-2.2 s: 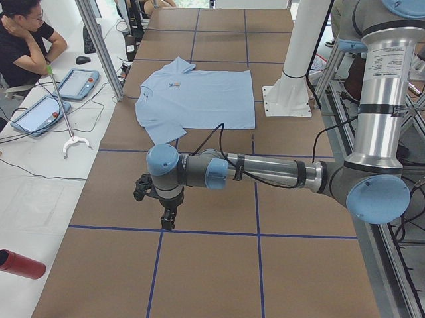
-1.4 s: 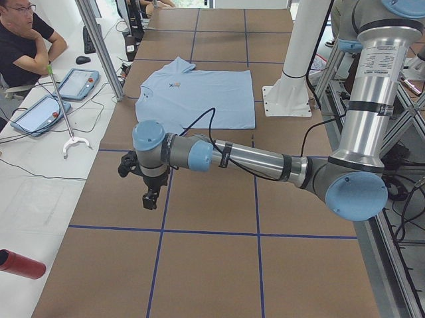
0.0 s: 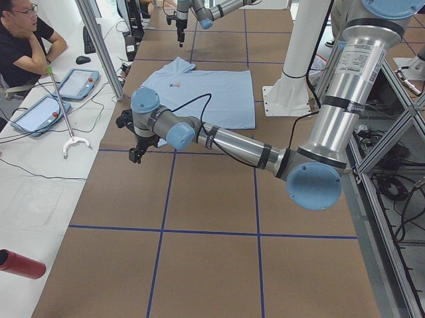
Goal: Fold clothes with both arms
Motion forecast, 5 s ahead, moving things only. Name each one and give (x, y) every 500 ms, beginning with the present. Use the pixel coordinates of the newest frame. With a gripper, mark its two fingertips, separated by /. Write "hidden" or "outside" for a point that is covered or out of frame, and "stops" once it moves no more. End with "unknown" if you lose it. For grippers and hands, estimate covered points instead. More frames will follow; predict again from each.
robot's left gripper: (139, 161)/(155, 147) (139, 161)/(155, 147) (139, 162)/(155, 148) (139, 162)/(155, 148) (139, 162)/(155, 148) (139, 162)/(155, 148) (138, 161)/(154, 148) (137, 160)/(153, 146) (135, 158)/(149, 143) (139, 146)/(148, 131) (150, 141)/(154, 127)
robot's right gripper: (181, 47)/(179, 42) (179, 55)/(177, 49) (179, 60)/(177, 53) (180, 62)/(178, 56) (179, 61)/(178, 60) (176, 59)/(176, 59) (172, 68)/(172, 67) (164, 79)/(164, 78) (162, 81)/(162, 77) (171, 71)/(172, 63) (181, 53)/(183, 45)

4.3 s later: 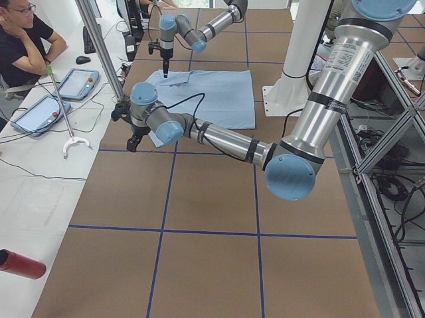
robot's left gripper: (134, 150)/(146, 135) (149, 141)/(154, 126) (151, 146)/(154, 132) (154, 148)/(156, 135) (156, 150)/(158, 139) (157, 145)/(157, 141) (158, 136)/(158, 136) (166, 109)/(166, 108) (170, 102)/(170, 101) (174, 104)/(174, 93) (192, 111)/(193, 97)
robot's right gripper: (166, 77)/(167, 69) (180, 57)/(181, 49) (184, 50)/(185, 42) (185, 50)/(186, 42) (185, 50)/(186, 42) (185, 50)/(186, 42) (185, 51)/(186, 43) (186, 51)/(187, 43) (187, 54)/(188, 46) (190, 54)/(191, 47) (216, 61)/(217, 54)

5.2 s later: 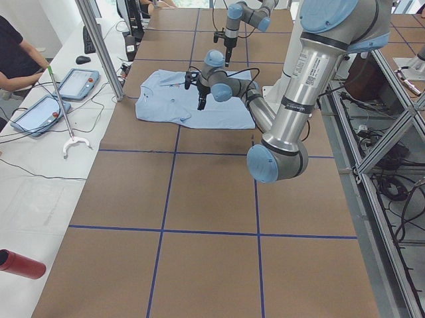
robot's left gripper: (199, 109)/(200, 95) (206, 106)/(208, 91) (206, 105)/(208, 91) (206, 105)/(208, 91) (206, 105)/(208, 91) (206, 106)/(207, 92) (208, 108)/(209, 94) (235, 119)/(233, 106) (250, 125)/(245, 113) (252, 130)/(247, 119) (251, 130)/(247, 122)
robot's right gripper: (227, 67)/(228, 60) (244, 74)/(245, 67) (247, 75)/(248, 68) (248, 74)/(248, 71) (248, 74)/(249, 70) (249, 72)/(249, 72) (247, 70)/(247, 70) (245, 68)/(245, 68) (243, 66)/(243, 66) stops

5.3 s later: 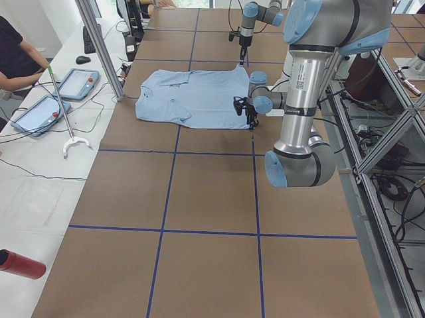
light blue t-shirt: (197, 98) (197, 98) (200, 98) (207, 97) (215, 96) (213, 97) (208, 98) (202, 99) (195, 99) (193, 100) (192, 100)
robot's left gripper: (251, 130)/(248, 124) (250, 127)/(250, 125) (252, 124)/(252, 124) (258, 115)/(258, 115) (275, 103)/(275, 103) (274, 101)/(274, 101) (247, 99)/(247, 99) (221, 103)/(221, 103) (198, 110)/(198, 110) (175, 121)/(175, 121) (170, 125)/(170, 125)
robot's right gripper: (241, 65)/(241, 65) (241, 65)/(241, 65) (241, 64)/(241, 64) (246, 57)/(246, 57) (260, 50)/(260, 50) (252, 50)/(252, 50) (232, 51)/(232, 51) (208, 56)/(208, 56) (187, 59)/(188, 59) (179, 63)/(179, 63) (175, 65)/(175, 65)

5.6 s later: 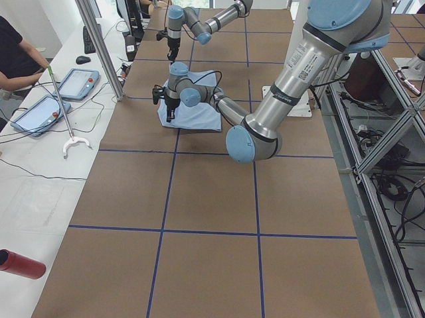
light blue t-shirt: (190, 101) (190, 101) (190, 101) (190, 101) (190, 101) (190, 101) (194, 99) (203, 93) (213, 88) (221, 85) (226, 83)
robot's left gripper: (169, 122)/(169, 122) (169, 122)/(169, 122) (169, 127)/(169, 119) (170, 123)/(170, 110) (173, 120)/(173, 107) (174, 118)/(173, 105) (174, 118)/(174, 105) (175, 117)/(175, 104) (176, 116)/(176, 103) (183, 116)/(183, 103) (198, 114)/(196, 101)
robot's right gripper: (173, 66)/(173, 66) (173, 66)/(174, 66) (175, 70)/(177, 66) (182, 68)/(186, 64) (202, 69)/(204, 64) (209, 74)/(211, 69) (211, 74)/(211, 73) (214, 71)/(214, 71) (241, 60)/(241, 60) (263, 60)/(262, 59) (248, 57)/(248, 53)

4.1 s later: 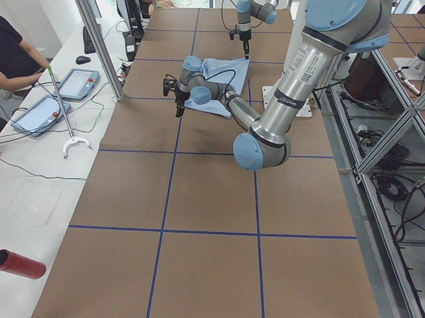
light blue t-shirt: (214, 87) (222, 85) (226, 83) (226, 83) (226, 83) (226, 83) (225, 83) (224, 83) (215, 88) (206, 92) (197, 97)
robot's left gripper: (177, 116)/(177, 103) (184, 116)/(183, 103) (203, 113)/(201, 100) (238, 112)/(232, 101) (239, 115)/(232, 105) (237, 115)/(231, 106) (233, 112)/(233, 111) (229, 112)/(229, 112) (208, 113)/(208, 113) (177, 114)/(177, 114) (156, 109)/(156, 109)
robot's right gripper: (246, 60)/(246, 59) (263, 60)/(262, 58) (244, 56)/(244, 52) (224, 51)/(225, 48) (220, 51)/(221, 48) stops

